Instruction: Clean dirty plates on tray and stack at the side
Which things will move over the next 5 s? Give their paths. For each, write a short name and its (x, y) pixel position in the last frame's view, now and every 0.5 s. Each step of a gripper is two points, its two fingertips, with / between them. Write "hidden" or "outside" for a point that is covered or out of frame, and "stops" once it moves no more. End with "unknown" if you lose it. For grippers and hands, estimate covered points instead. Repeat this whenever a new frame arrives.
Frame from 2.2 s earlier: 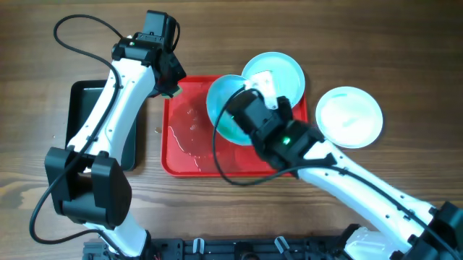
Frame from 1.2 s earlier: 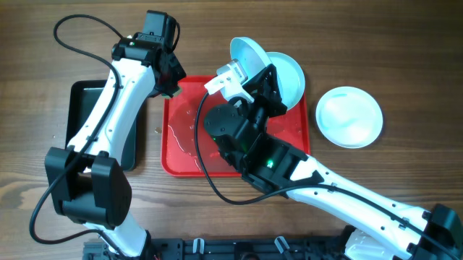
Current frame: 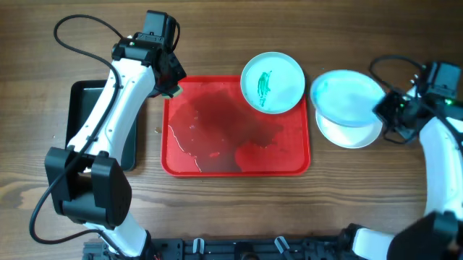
light blue plate: (347, 98) (348, 105) (349, 113) (350, 117) stops
pale turquoise plate: (273, 82) (266, 88) (258, 94) (247, 102) (233, 110) (231, 108) (226, 109) stops
green and yellow sponge: (171, 89) (171, 89) (171, 89) (171, 89) (171, 89) (173, 90) (187, 98) (212, 115) (229, 118) (234, 111) (232, 107)
robot's left gripper: (166, 83)/(167, 83) (166, 83)/(167, 83) (166, 83)/(167, 83) (166, 84)/(167, 84) (166, 84)/(167, 84) (166, 84)/(167, 84) (186, 91)/(186, 91) (214, 109)/(214, 109) (224, 107)/(224, 107) (233, 121)/(233, 121) (214, 98)/(215, 98)
robot's right gripper: (382, 114)/(382, 114) (369, 115)/(382, 129) (283, 106)/(295, 111) (257, 133)/(263, 134) (258, 98)/(270, 97) (261, 115)/(261, 115) (256, 107)/(256, 107) stops

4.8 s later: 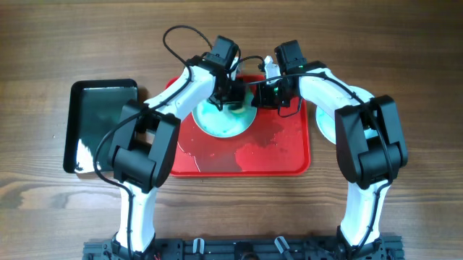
pale turquoise plate: (224, 108) (223, 109) (222, 110) (222, 112) (221, 115) (221, 116) (221, 111) (218, 111) (237, 109) (276, 90) (285, 77)
green and yellow sponge: (237, 106) (225, 107) (213, 109) (209, 115) (211, 125) (208, 127) (189, 96) (178, 81) (184, 85) (192, 83) (192, 83)
robot's left gripper: (240, 99)/(240, 99) (210, 126)/(210, 126) (232, 100)/(232, 100) (232, 124)/(232, 124) (221, 99)/(221, 99) (231, 124)/(231, 124) (212, 94)/(212, 94) (175, 83)/(176, 83) (178, 79)/(178, 79) (189, 75)/(189, 75) (189, 75)/(189, 75)
robot's right gripper: (253, 105)/(254, 105) (250, 107)/(251, 107) (252, 106)/(252, 106) (251, 106)/(251, 106) (252, 106)/(252, 106) (250, 107)/(250, 107) (250, 107)/(250, 107) (245, 109)/(245, 109) (273, 100)/(274, 100) (307, 84)/(307, 84) (304, 73)/(304, 73)

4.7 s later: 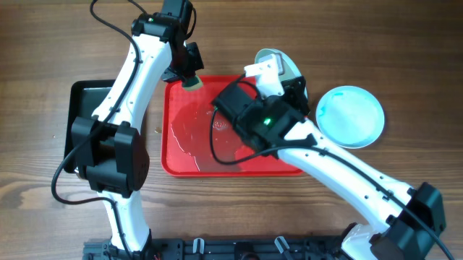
pale turquoise plate: (281, 82) (288, 74) (251, 108) (303, 100) (326, 105) (343, 113) (349, 116) stops
green and yellow sponge: (192, 83) (192, 83) (192, 83) (192, 83) (161, 100) (123, 121) (108, 133) (106, 129) stops
robot's left gripper: (189, 75)/(189, 75) (189, 75)/(189, 75) (189, 76)/(189, 76) (189, 76)/(189, 76) (189, 76)/(189, 76) (119, 108)/(119, 108) (94, 146)/(122, 125) (105, 94)/(135, 70) stops
robot's right gripper: (303, 78)/(303, 78) (306, 72)/(306, 72) (271, 98)/(271, 98) (323, 102)/(323, 102) (376, 127)/(386, 137) (307, 89)/(332, 95) (303, 91)/(328, 96) (336, 72)/(381, 76) (335, 83)/(383, 74) (312, 139)/(350, 128) (312, 139)/(350, 129)

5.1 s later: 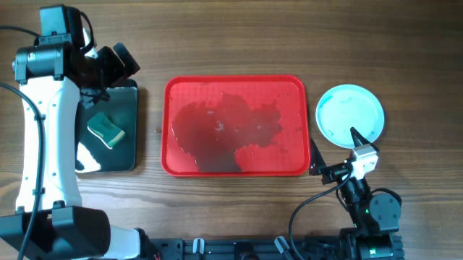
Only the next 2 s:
robot's left gripper: (105, 92)/(136, 68) (110, 118)/(146, 108) (116, 144)/(151, 135) (116, 144)/(151, 135) unknown

